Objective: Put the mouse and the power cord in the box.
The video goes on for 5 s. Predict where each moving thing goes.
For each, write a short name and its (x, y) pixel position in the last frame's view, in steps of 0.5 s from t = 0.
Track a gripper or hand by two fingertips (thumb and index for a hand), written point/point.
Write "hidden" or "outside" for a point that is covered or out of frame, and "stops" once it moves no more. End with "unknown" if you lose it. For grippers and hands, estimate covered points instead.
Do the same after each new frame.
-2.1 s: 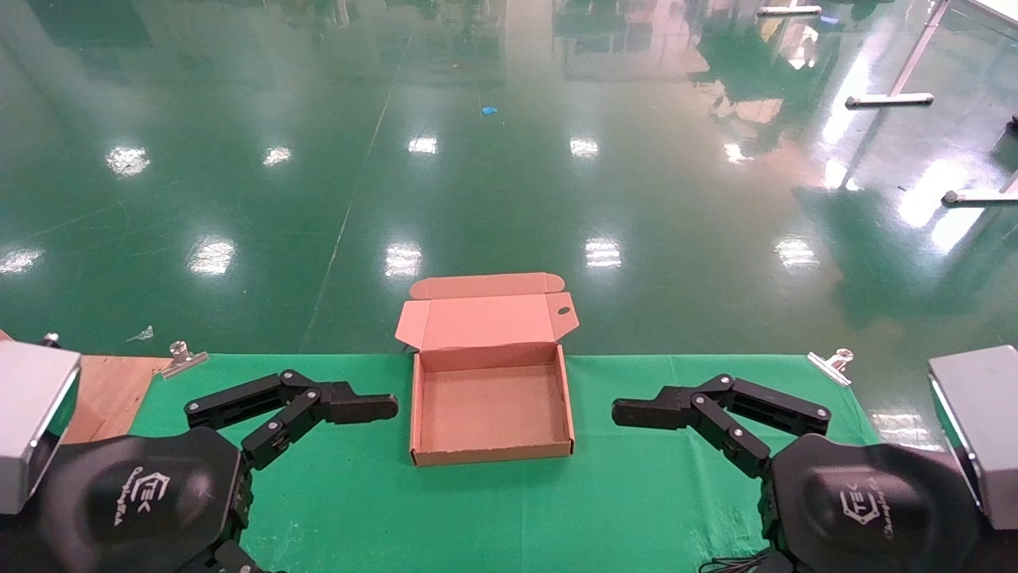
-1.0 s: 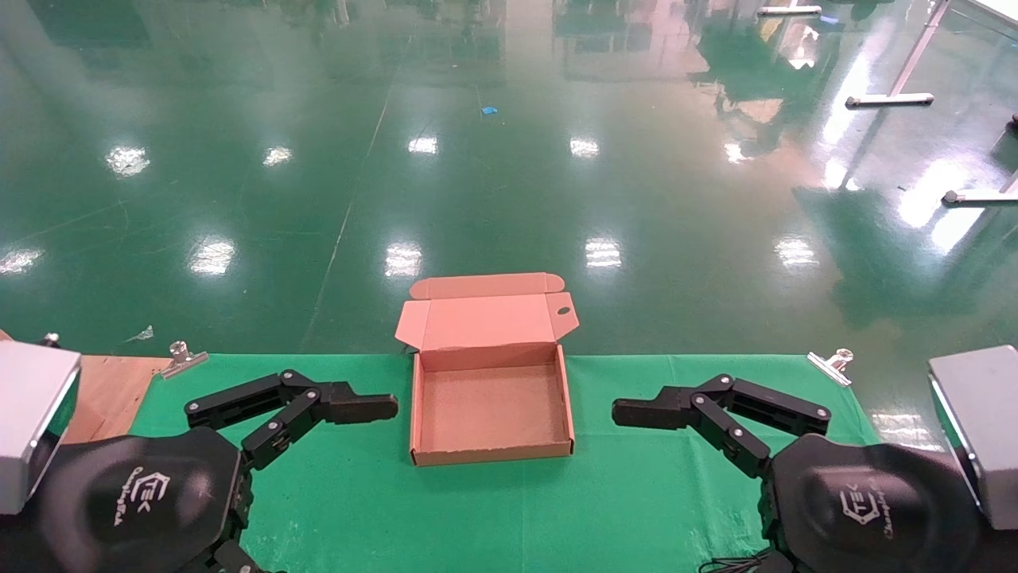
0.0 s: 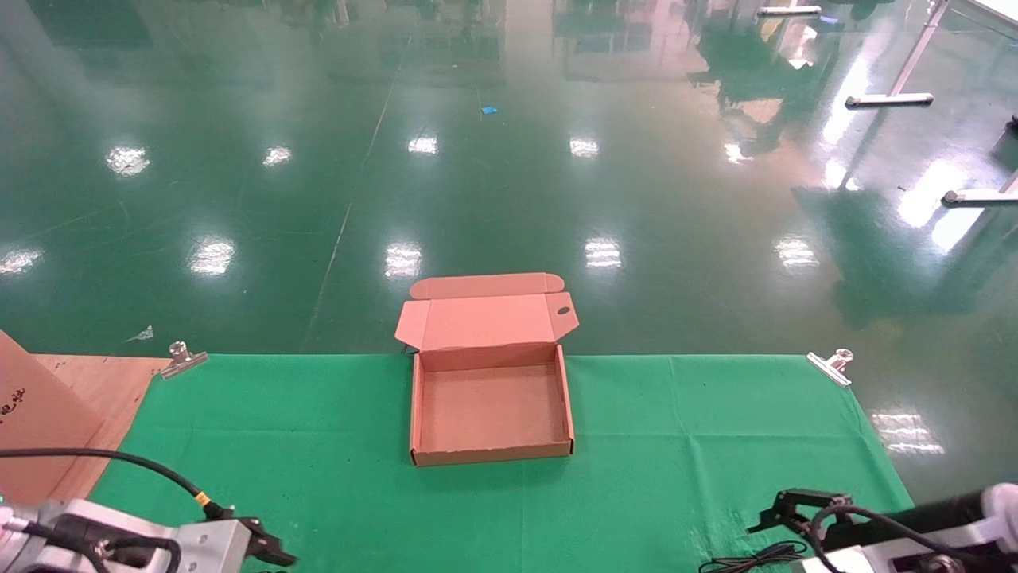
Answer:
black wired mouse: (748, 567) (748, 567) (748, 567) (748, 567) (748, 567) (748, 567) (746, 565) (744, 563) (721, 466) (595, 334) (582, 347)
black bundled power cord: hidden hidden hidden hidden hidden hidden hidden hidden (324, 458) (436, 298) (453, 294)
robot's left gripper: outside/(293, 570) outside/(246, 559) outside/(239, 561) outside/(232, 557) outside/(232, 563) outside outside outside (292, 469)/(297, 454) (380, 333)/(385, 317) (409, 302)/(414, 286)
robot's right gripper: outside/(754, 563) outside/(756, 552) outside/(743, 552) outside/(730, 553) outside/(729, 555) outside/(732, 560) outside (741, 563)/(736, 554) (696, 425)/(693, 417) (627, 301)/(626, 298) (609, 289)/(607, 285)

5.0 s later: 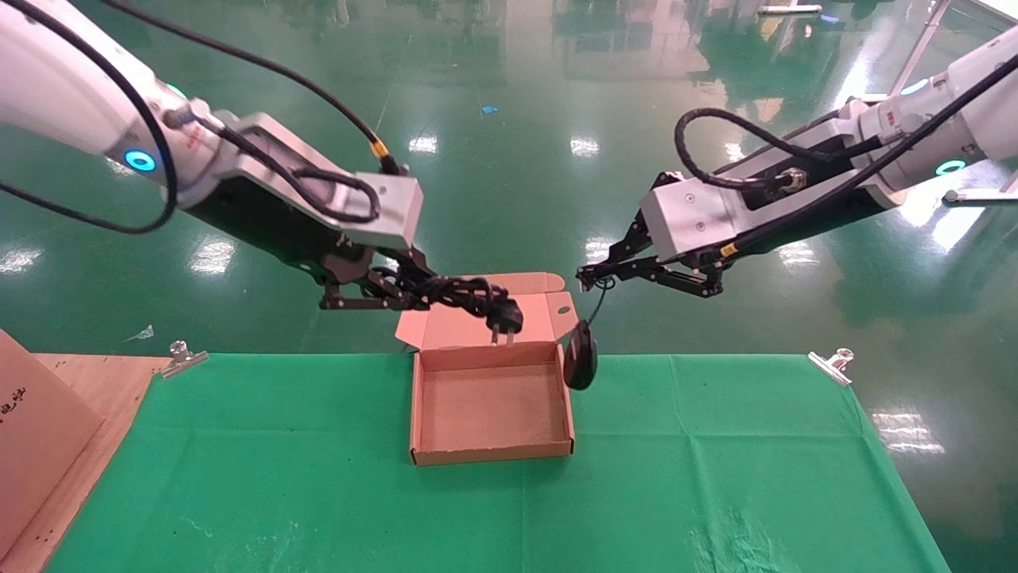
black wired mouse: (582, 347) (600, 349) (631, 388) (609, 397) (574, 382) (520, 367) (478, 398) (471, 406) (480, 411) stops
black bundled power cord: (453, 294) (471, 282) (490, 384) stops
human hand: outside outside outside outside outside outside outside outside outside (944, 295)/(923, 298) (868, 347)/(844, 349)
robot's left gripper: (409, 302)/(414, 286) (438, 284)/(439, 271) (468, 366)/(468, 355) (488, 385)/(488, 371) (479, 360)/(477, 333) (430, 361)/(421, 304) (357, 365)/(345, 294) (351, 365)/(339, 293) (358, 367)/(345, 295) (381, 382)/(364, 304) (394, 411)/(377, 322)
robot's right gripper: (609, 289)/(607, 285) (625, 283)/(624, 280) (650, 329)/(648, 325) (634, 349)/(633, 346) (589, 315)/(588, 311) (527, 316)/(526, 313) (480, 345)/(479, 342) (501, 370)/(500, 366) (503, 379)/(497, 363) (492, 434)/(490, 388) (492, 468)/(505, 395)

